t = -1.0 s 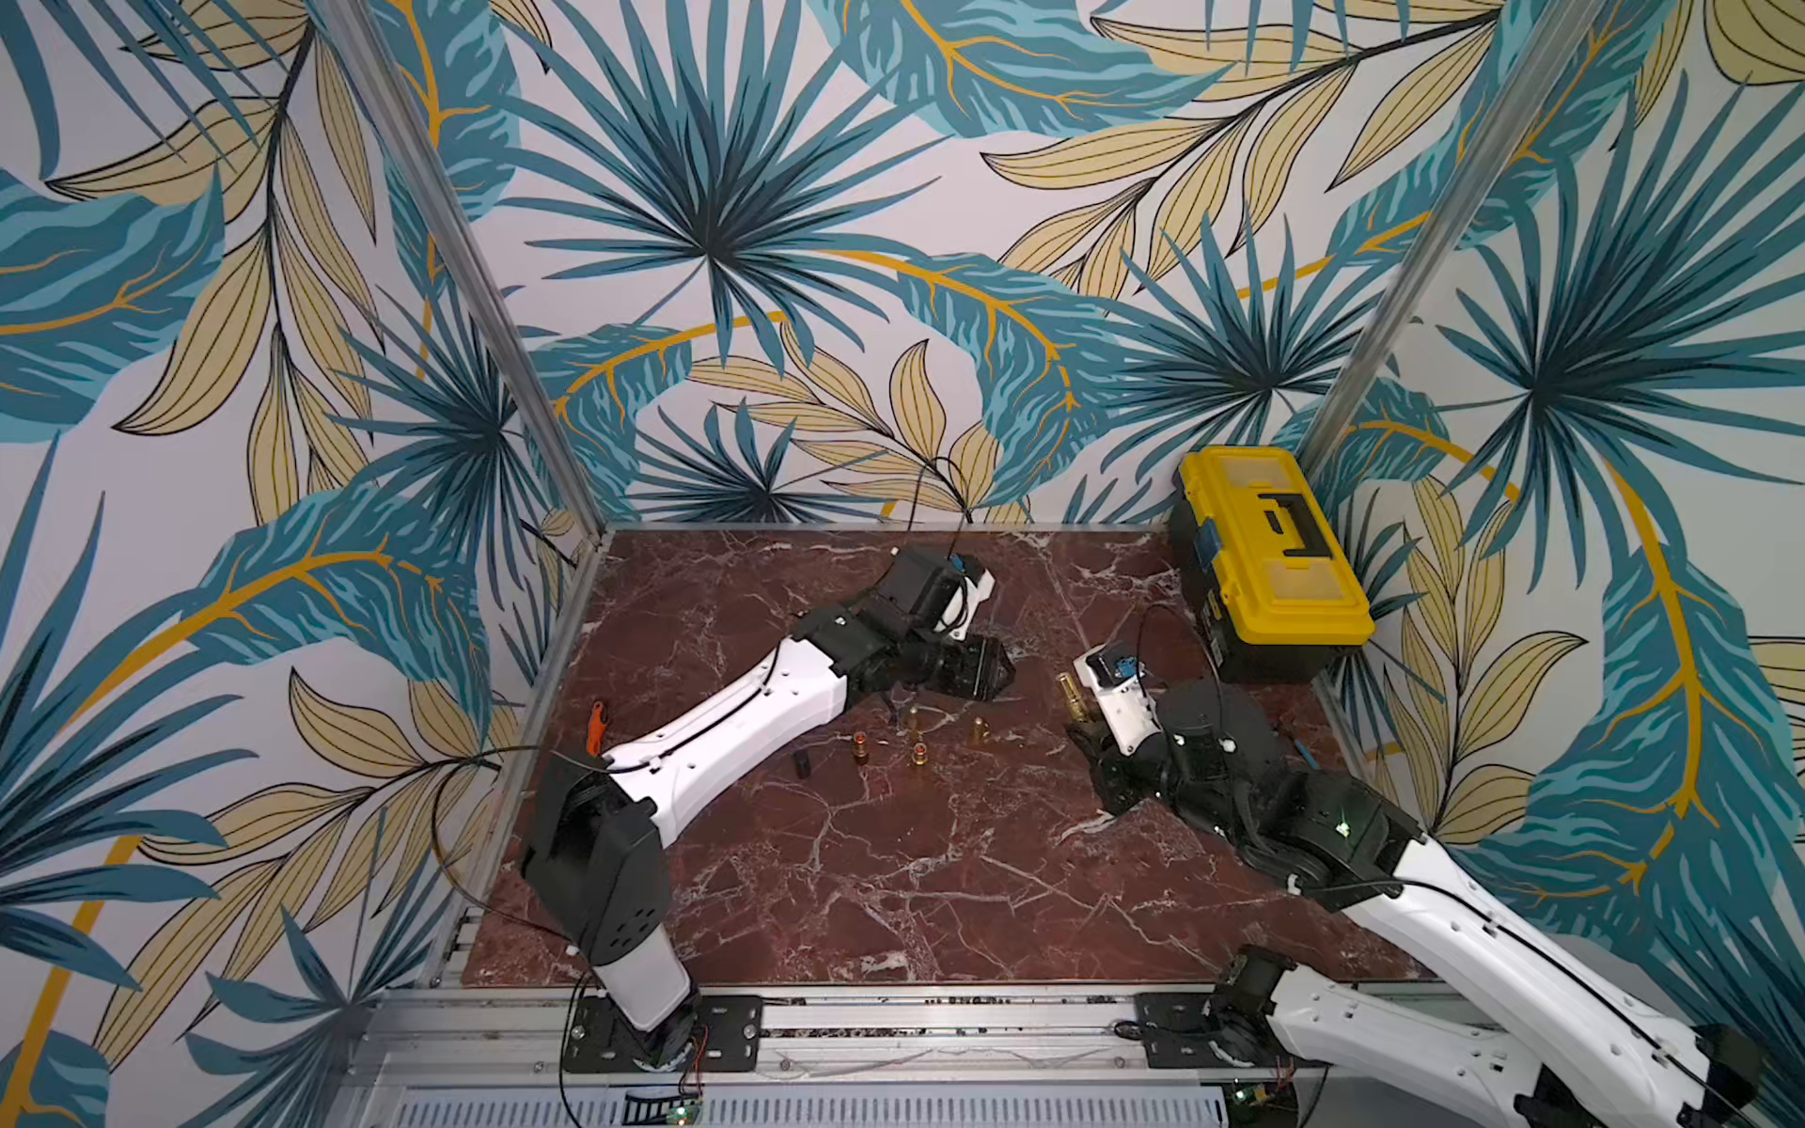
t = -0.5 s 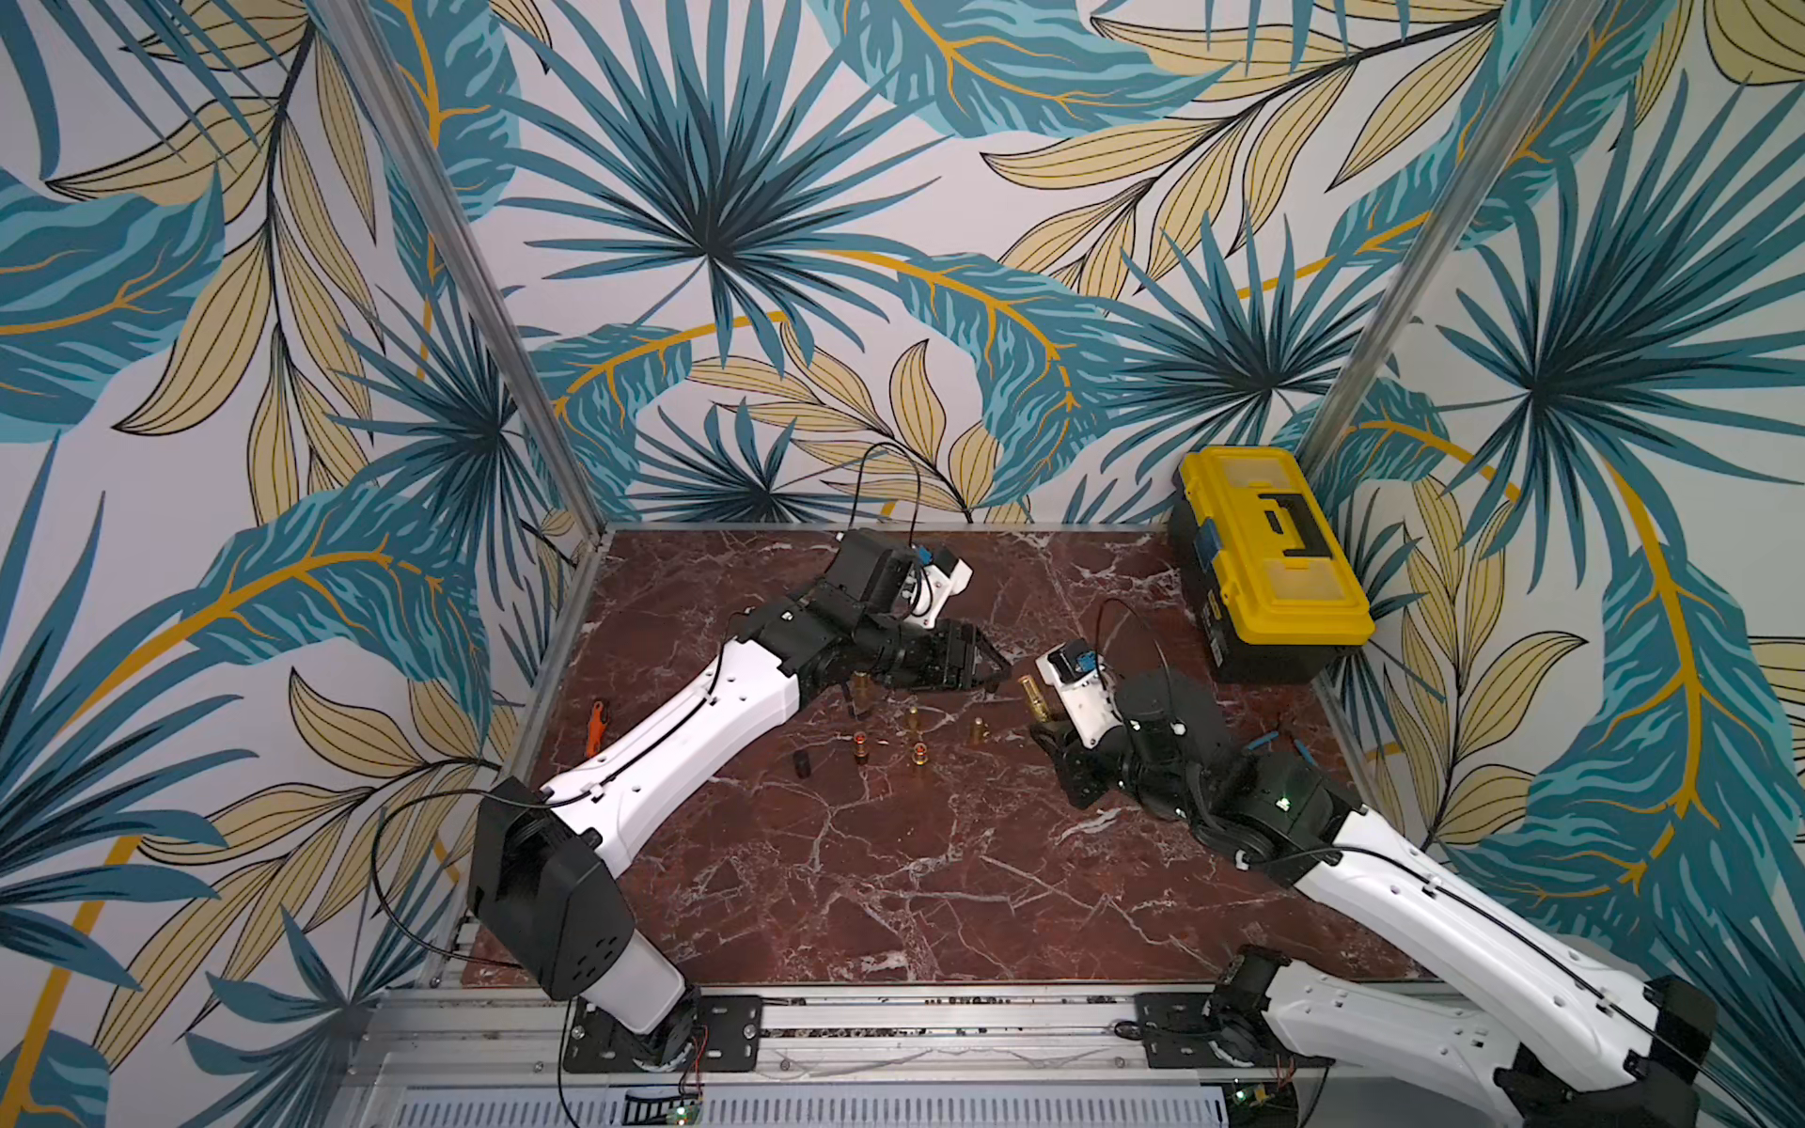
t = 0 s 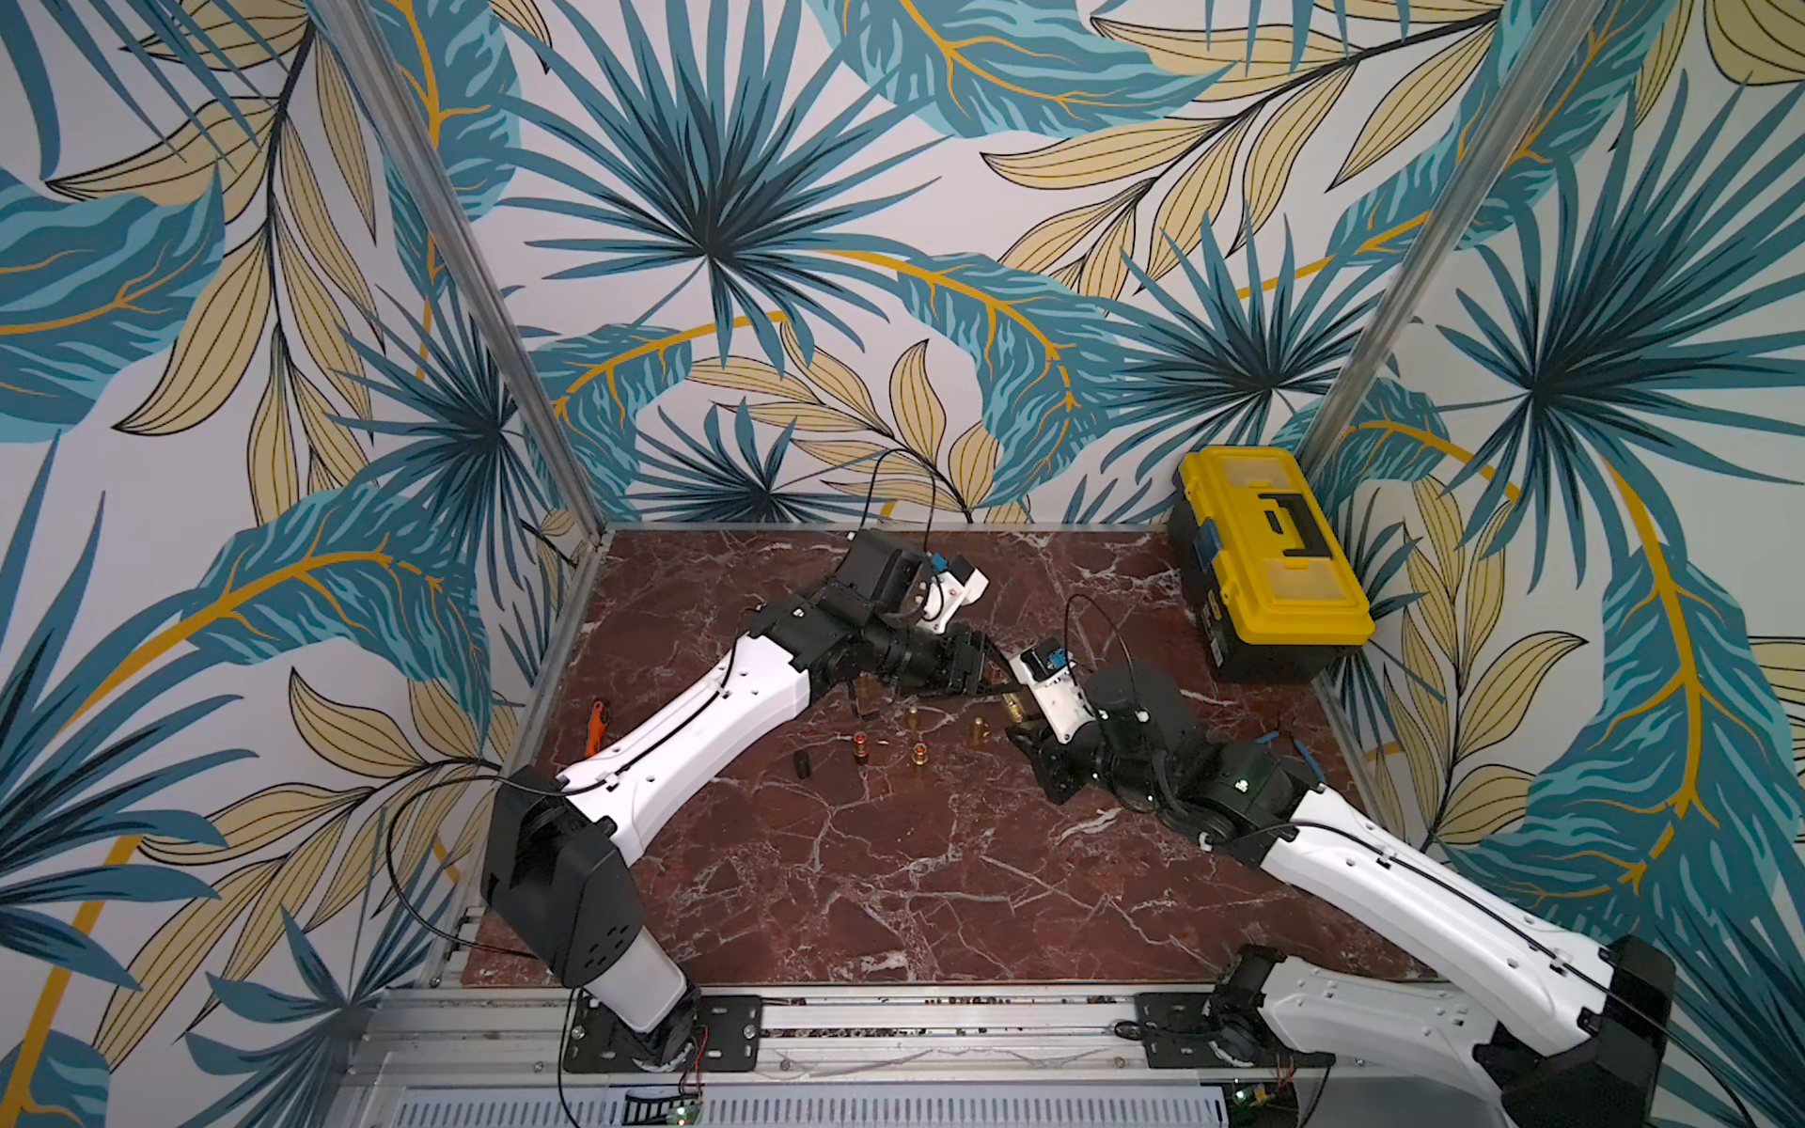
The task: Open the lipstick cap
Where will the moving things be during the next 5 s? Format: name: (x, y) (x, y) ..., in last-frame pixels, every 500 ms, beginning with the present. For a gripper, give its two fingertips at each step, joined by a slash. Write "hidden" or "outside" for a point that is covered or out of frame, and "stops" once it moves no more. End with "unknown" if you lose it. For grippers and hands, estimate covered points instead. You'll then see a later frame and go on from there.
gold lipstick body: (1015, 711) (1010, 711) (1010, 711) (1004, 708) hidden hidden hidden hidden hidden (984, 759) hidden
robot's left gripper: (992, 687)/(1020, 682) (1000, 692)/(1015, 689) (1002, 691)/(1010, 689) (981, 672)/(991, 672) (1013, 727)/(1022, 732) (1004, 732)/(1013, 737) (991, 746)/(1000, 751) (984, 753)/(994, 759) (976, 749)/(1001, 763) (1025, 688)/(1062, 708) (1136, 790)/(1163, 816)
robot's right gripper: (1011, 731)/(1021, 722) (1002, 729)/(1011, 721) (1003, 730)/(1013, 721) (1032, 730)/(1059, 710) (1128, 695)/(1166, 681) (1118, 699)/(1157, 685) (1117, 699)/(1157, 685) (1108, 700)/(1148, 686) (1106, 702)/(1148, 686) (1143, 690)/(1187, 677) (1221, 677)/(1272, 670)

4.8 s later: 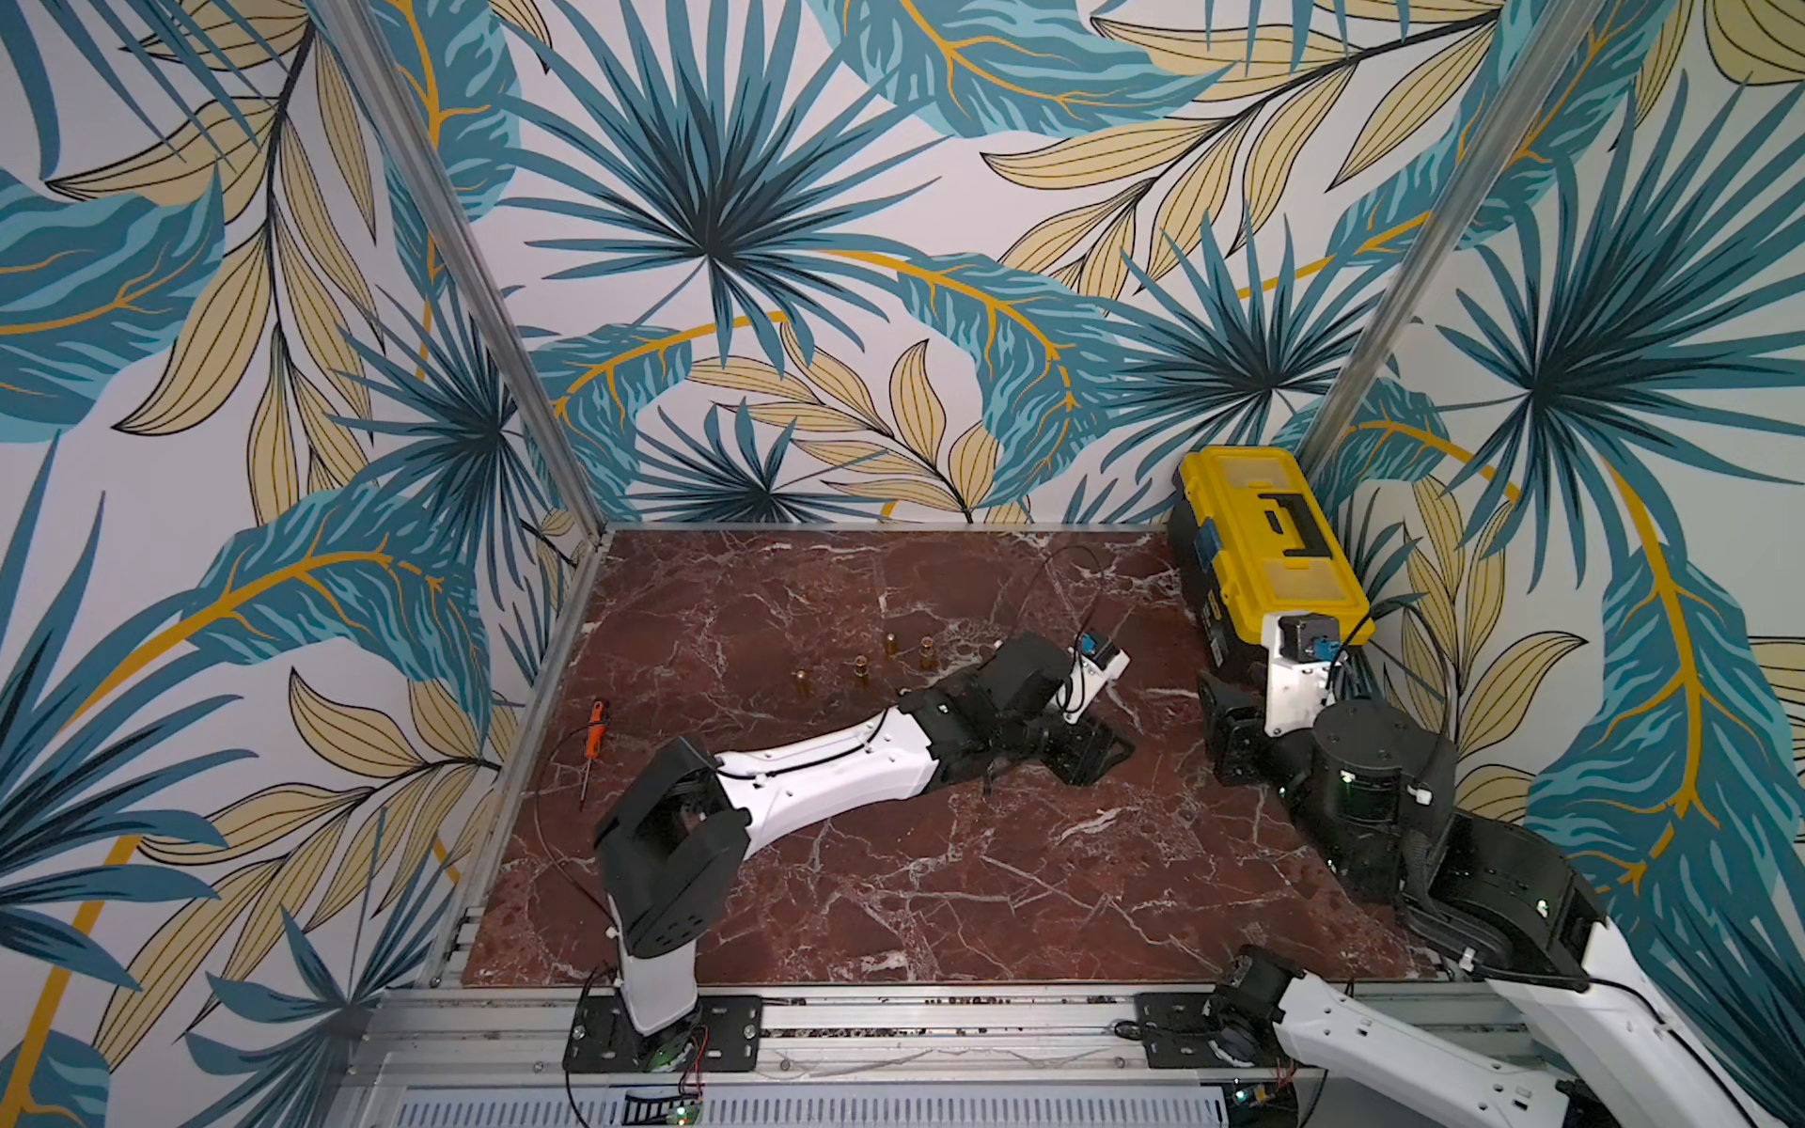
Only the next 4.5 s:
robot's left gripper: (1097, 723)/(1129, 747) (1170, 836)/(1191, 861) (1185, 868)/(1202, 892) (1001, 663)/(1054, 689) (755, 669)/(828, 662) (664, 710)/(736, 698) (673, 674)/(743, 670) stops
robot's right gripper: (1199, 675)/(1249, 668) (1232, 679)/(1283, 672) (1220, 682)/(1270, 673) (1102, 674)/(1155, 660) (1062, 651)/(1148, 635) (1125, 664)/(1209, 664) (1144, 681)/(1221, 683) (1138, 675)/(1208, 678) stops

